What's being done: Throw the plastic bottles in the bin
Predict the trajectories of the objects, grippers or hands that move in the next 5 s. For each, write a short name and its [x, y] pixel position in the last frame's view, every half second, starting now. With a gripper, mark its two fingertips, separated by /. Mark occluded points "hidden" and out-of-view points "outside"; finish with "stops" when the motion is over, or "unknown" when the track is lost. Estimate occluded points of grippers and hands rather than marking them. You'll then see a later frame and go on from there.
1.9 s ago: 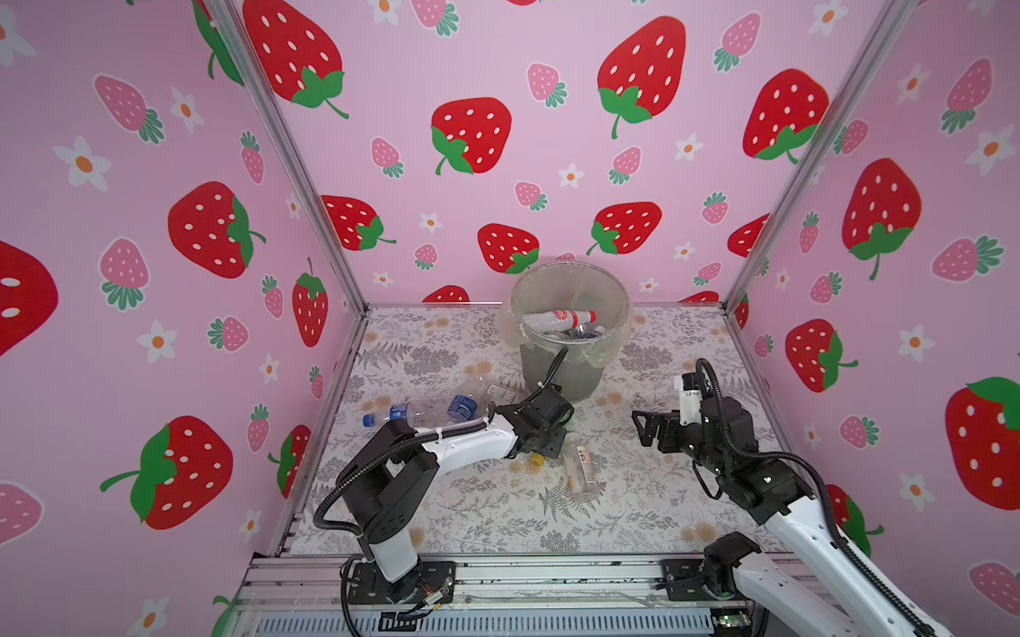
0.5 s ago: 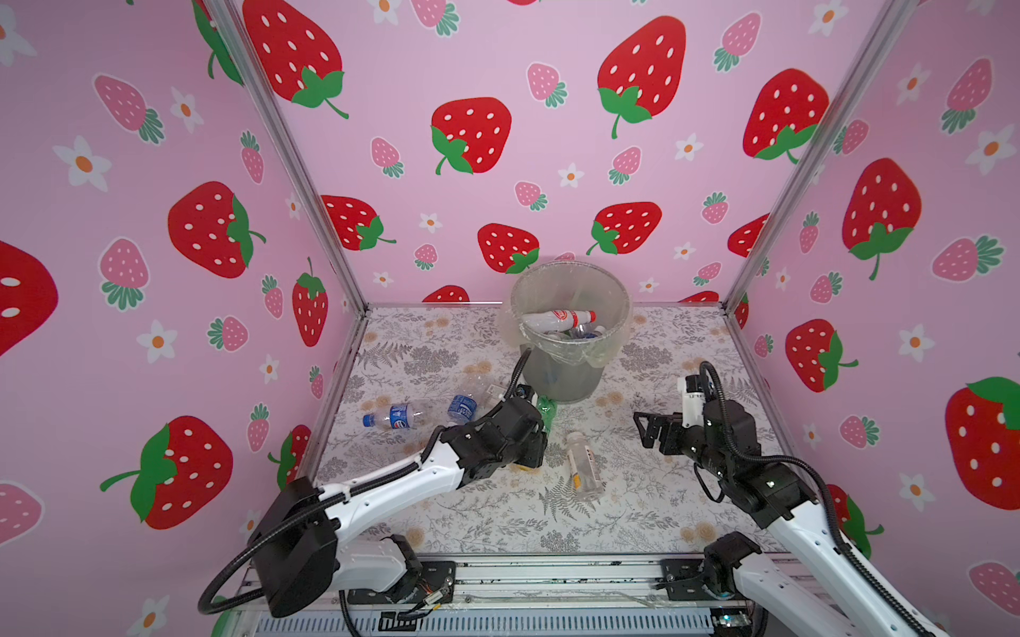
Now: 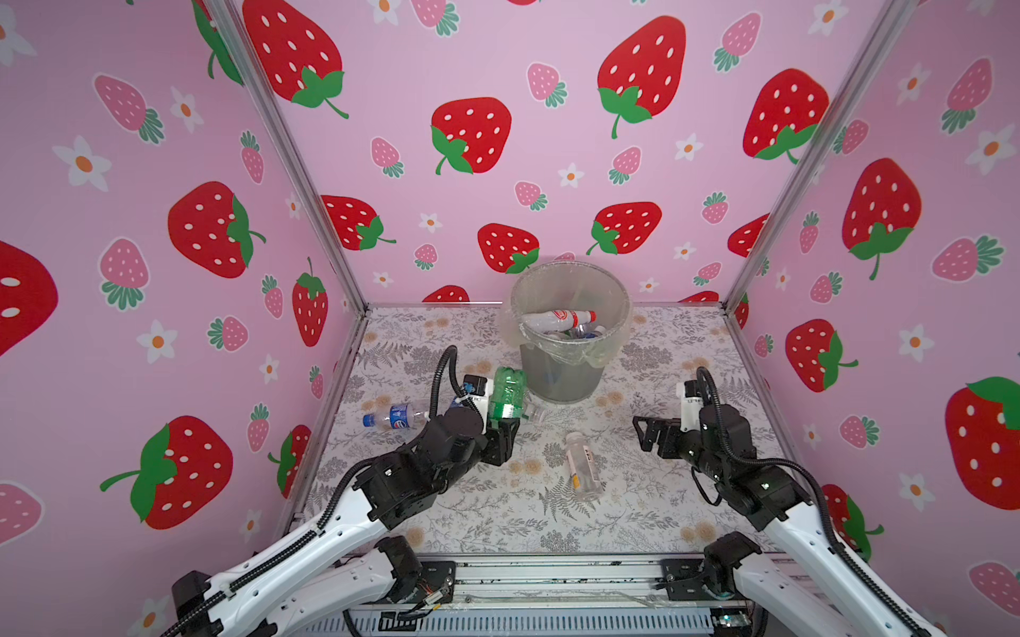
green plastic bottle: [505, 404] [497, 387] [558, 314] [582, 303] [585, 315] stops
robot's left gripper: [492, 416]/[518, 421] [484, 399]/[510, 407] [537, 281]/[578, 288] [493, 287]/[541, 290] [472, 326]/[518, 330] [460, 353]/[502, 354] [463, 374]/[503, 378] [448, 379]/[490, 383] stops
robot's right gripper: [635, 416]/[670, 421] [636, 415]/[671, 420] [636, 415]/[671, 420] [636, 415]/[671, 420] [633, 417]/[668, 422] [625, 423]/[660, 427] [614, 431]/[647, 435] [589, 446]/[621, 447] [573, 463]/[604, 461] [562, 465]/[592, 462] [564, 468]/[590, 466]

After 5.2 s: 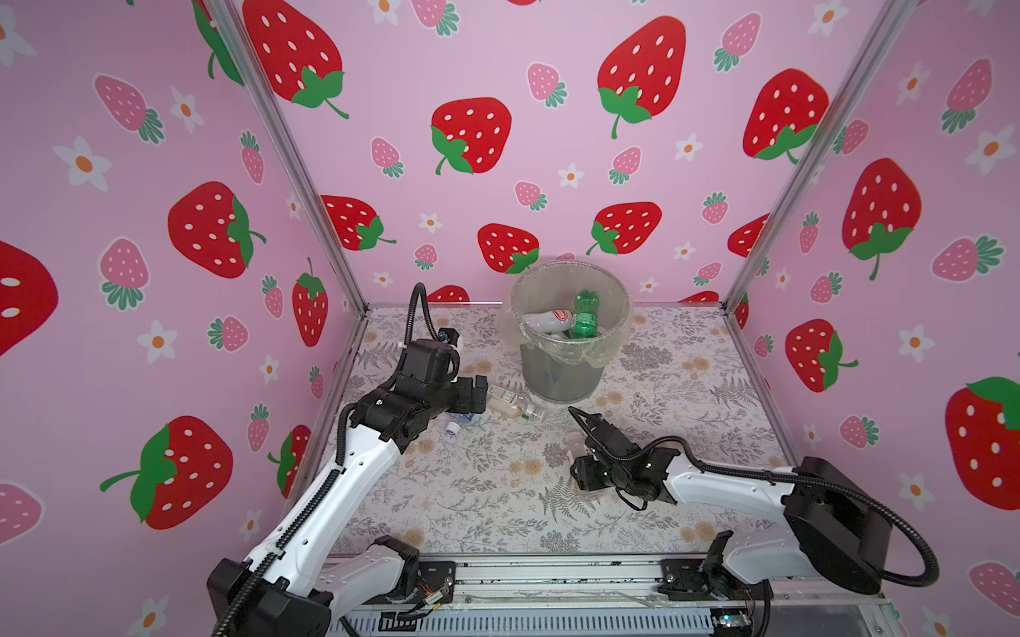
clear bottle with yellow and white label: [580, 463] [586, 452] [601, 444] [621, 424] [635, 394] [643, 368] [650, 352] [626, 320] [565, 300] [576, 304] [580, 306]
robot's right gripper: [567, 468]/[587, 466] [570, 455]/[589, 454] [585, 448]/[604, 448] [607, 428]/[628, 430] [623, 398]/[645, 400] [628, 378]/[651, 378] [640, 362]/[662, 359] [622, 349]/[645, 346] [566, 262]/[605, 264] [623, 318]/[663, 317] [629, 363]/[667, 361]

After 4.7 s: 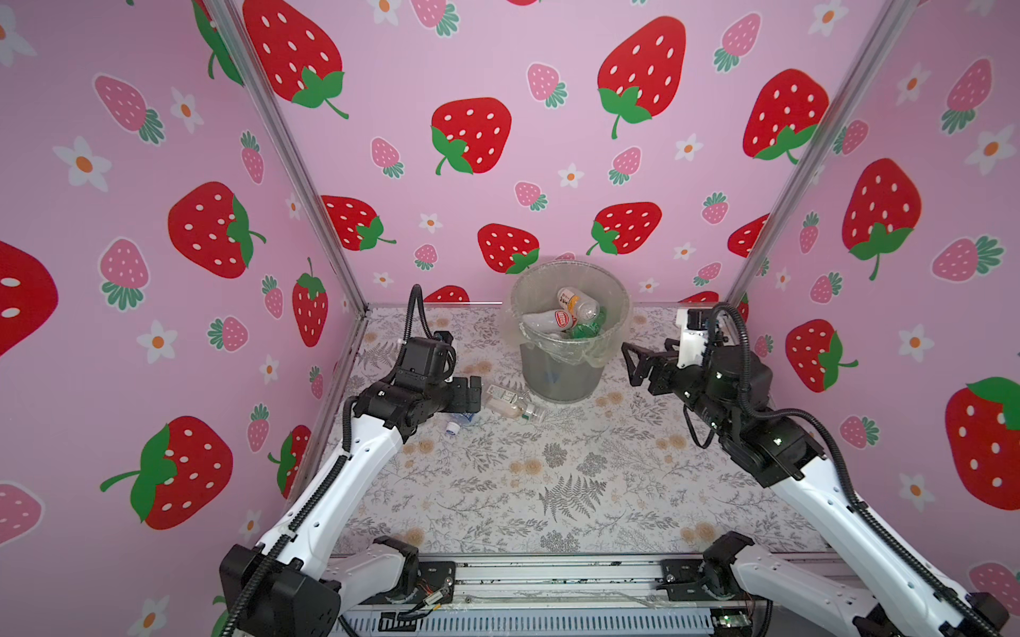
blue-label bottle with blue cap: hidden hidden hidden [397, 417] [397, 417] [397, 417] [397, 417] [397, 418] [399, 416] [405, 401] [416, 371]
robot's left gripper: [438, 388]/[480, 390] [436, 387]/[478, 389] [414, 394]/[456, 390] [373, 420]/[408, 393] [370, 438]/[393, 403] [380, 442]/[400, 407] [381, 437]/[398, 402] [385, 435]/[399, 404] [391, 429]/[402, 408] [398, 403]/[411, 384] [414, 381]/[427, 364]
robot's right gripper: [626, 342]/[665, 341] [627, 375]/[664, 373] [623, 397]/[659, 394] [622, 401]/[658, 396] [627, 406]/[663, 402] [630, 404]/[665, 403] [631, 404]/[665, 404] [630, 404]/[665, 405] [630, 406]/[665, 407] [630, 409]/[664, 410] [628, 418]/[661, 420]

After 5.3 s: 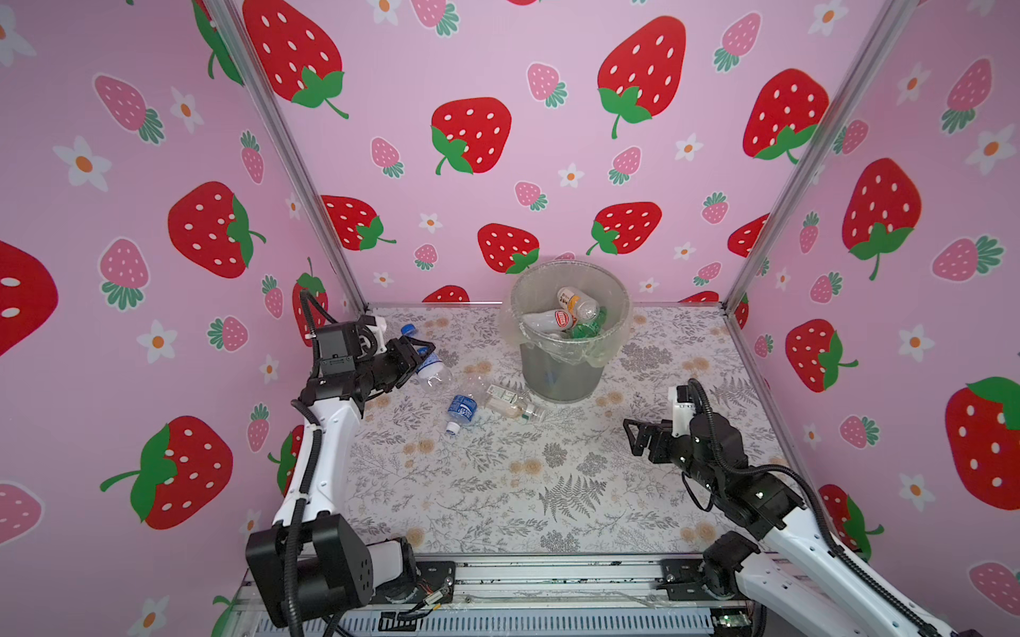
blue-label bottle with blue cap: [422, 355] [461, 355] [474, 355] [502, 326] [543, 294] [553, 307] stops
robot's left gripper: [422, 360]/[434, 346] [461, 356]/[477, 355] [467, 357]/[488, 363] [485, 328]/[508, 334] [521, 270]/[562, 272] [495, 277]/[540, 280] [453, 310]/[496, 312] [416, 349]/[453, 337] [405, 373]/[442, 360] [397, 378]/[434, 362] [393, 380]/[429, 362]
robot's right gripper: [625, 419]/[659, 422] [621, 419]/[655, 424] [621, 420]/[654, 426] [620, 422]/[654, 427] [623, 420]/[656, 425] [623, 421]/[656, 426] [618, 422]/[650, 427] [595, 430]/[627, 430] [555, 437]/[587, 422] [524, 428]/[552, 402] [508, 424]/[533, 397]

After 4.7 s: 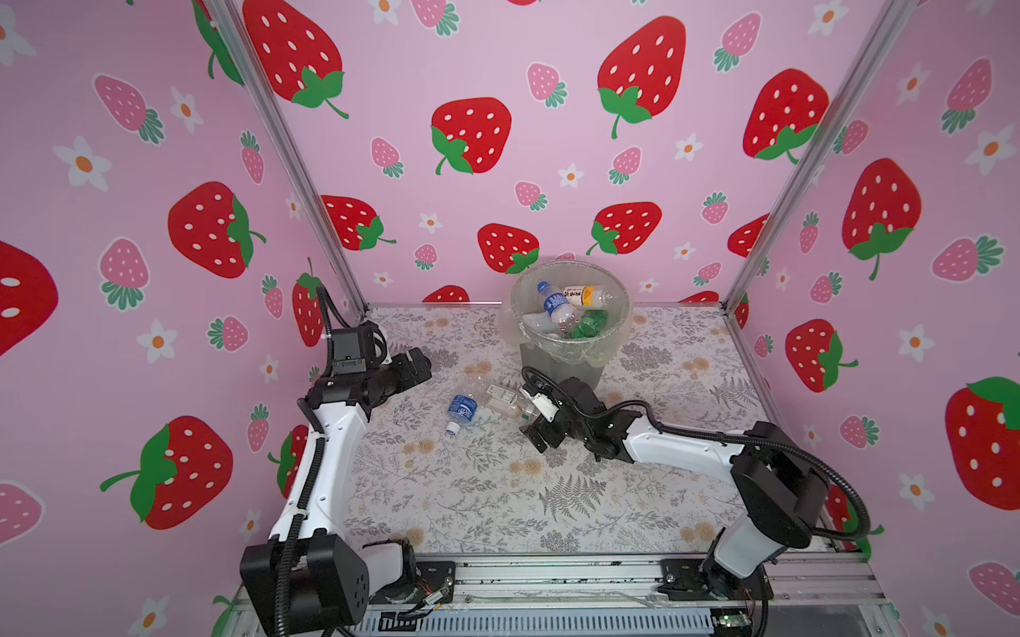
clear square bottle with pale label: [510, 401] [510, 401] [510, 401] [510, 401] [508, 403] [508, 406] [525, 410] [556, 402] [597, 391] [602, 355] [586, 306]
robot's right gripper: [516, 425]/[543, 398] [502, 422]/[526, 394] [493, 411]/[516, 384] [494, 408]/[517, 383] [492, 409]/[512, 387] [499, 413]/[513, 399] [516, 421]/[530, 407] [542, 417]/[559, 405] [579, 401]/[599, 391] [599, 395]/[621, 386] [579, 323]/[607, 317]

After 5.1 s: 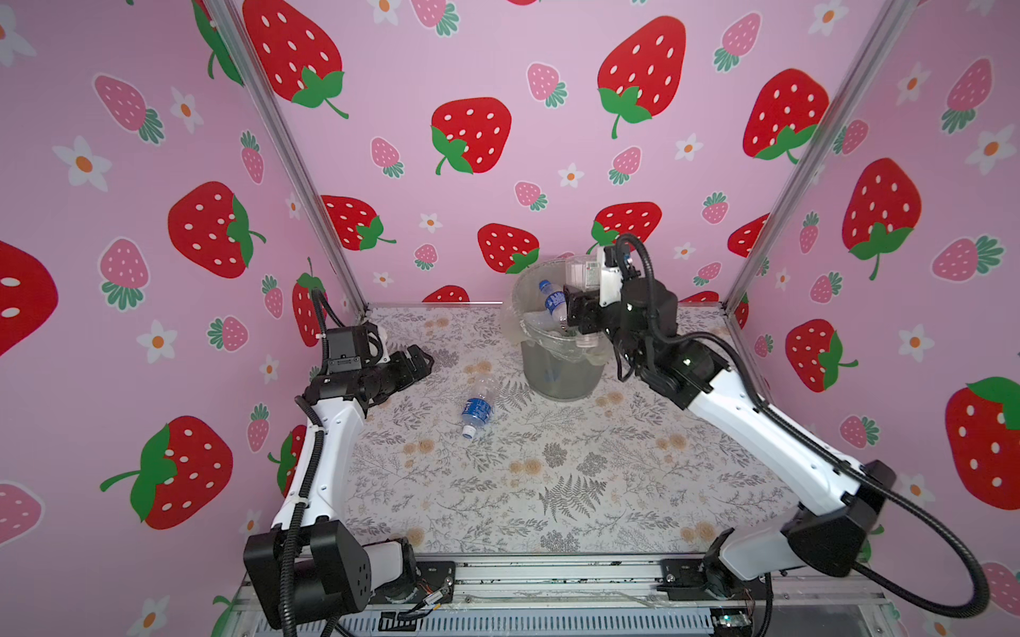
clear square bottle with pale label: [583, 296] [552, 307] [538, 308] stops
robot's left gripper: [400, 380]/[432, 360] [400, 380]/[432, 360] [401, 380]/[433, 360] [405, 378]/[437, 360] [429, 391]/[464, 378] [453, 415]/[492, 409] [456, 417]/[494, 414] [466, 411]/[499, 410] [471, 412]/[496, 412] [474, 411]/[495, 410] [476, 398]/[496, 396]
robot's right gripper: [568, 283]/[605, 280] [589, 314]/[633, 311] [601, 349]/[643, 346] [619, 370]/[661, 368] [621, 389]/[662, 386] [618, 403]/[657, 399] [618, 408]/[657, 403] [621, 409]/[660, 405] stops

